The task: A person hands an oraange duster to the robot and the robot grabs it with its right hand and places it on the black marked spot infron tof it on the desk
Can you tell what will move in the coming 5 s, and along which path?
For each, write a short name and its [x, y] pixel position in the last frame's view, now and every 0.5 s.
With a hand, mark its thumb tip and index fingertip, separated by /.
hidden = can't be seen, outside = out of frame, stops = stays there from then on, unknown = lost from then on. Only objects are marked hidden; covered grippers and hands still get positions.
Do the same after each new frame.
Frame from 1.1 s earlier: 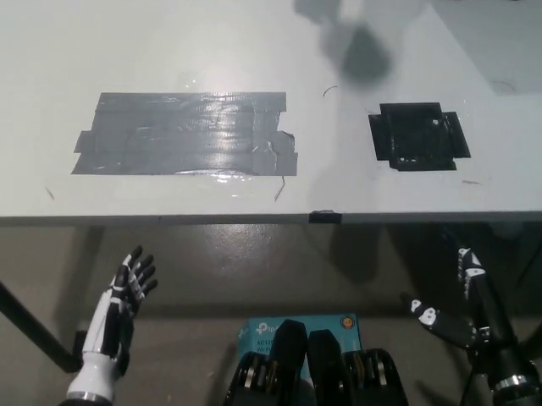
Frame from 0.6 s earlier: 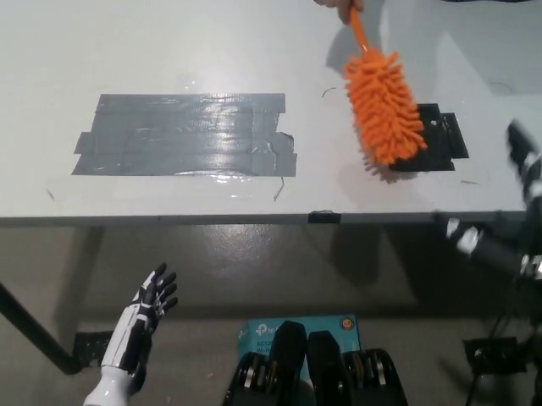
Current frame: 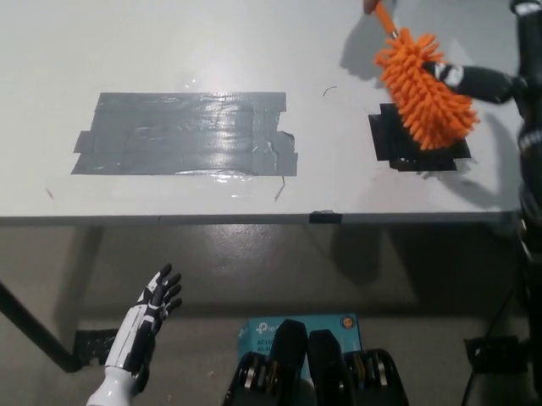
orange duster: [423, 81] [418, 81] [406, 96] [414, 86] [414, 52] [425, 83] [419, 121] [423, 130] [430, 130] stops
left robot hand: [162, 286]/[169, 265] [162, 286]/[169, 265] [163, 281]/[170, 260] [166, 276]/[171, 253] [168, 276]/[171, 249] [168, 275]/[170, 249] [170, 272]/[170, 246] [171, 267]/[170, 241] [170, 264]/[170, 239] [169, 255]/[172, 233] [174, 252]/[175, 230]
right robot hand: [424, 66]/[500, 0] [393, 113]/[439, 46] [392, 132]/[428, 85] [410, 120]/[438, 76] [408, 93]/[438, 42] [420, 121]/[449, 76] [418, 150]/[439, 100] [403, 138]/[425, 80] [393, 93]/[424, 11] [408, 99]/[462, 0] [431, 231]/[482, 136]
human hand: [380, 0]/[368, 13] [382, 0]/[370, 14] [380, 14]/[366, 30] [387, 20]/[373, 36] outside outside outside outside outside outside outside

